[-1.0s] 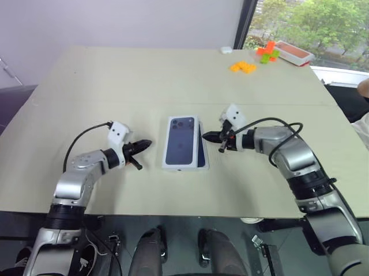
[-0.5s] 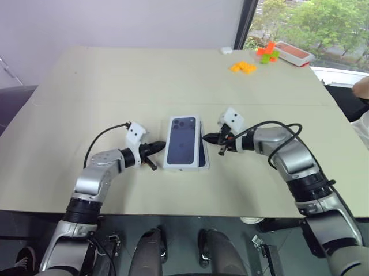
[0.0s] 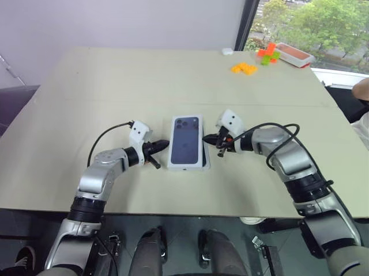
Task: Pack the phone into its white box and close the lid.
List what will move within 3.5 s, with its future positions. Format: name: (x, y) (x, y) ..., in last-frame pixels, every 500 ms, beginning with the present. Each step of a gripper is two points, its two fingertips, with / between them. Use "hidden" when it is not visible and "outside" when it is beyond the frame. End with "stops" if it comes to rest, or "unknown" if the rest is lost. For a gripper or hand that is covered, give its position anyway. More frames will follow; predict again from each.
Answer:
left gripper: (170, 141)/(168, 144) (175, 140)/(174, 143) (176, 140)/(175, 143) (172, 138)/(171, 140) (180, 114)/(179, 117) (181, 128)/(180, 130) (181, 140)/(180, 142) (180, 146)/(179, 148)
right gripper: (202, 138)/(204, 140) (207, 139)/(208, 140) (207, 137)/(208, 139) (208, 129)/(209, 131) (197, 119)/(198, 121) (199, 134)/(200, 136) (200, 150)/(202, 152) (202, 160)/(204, 162)

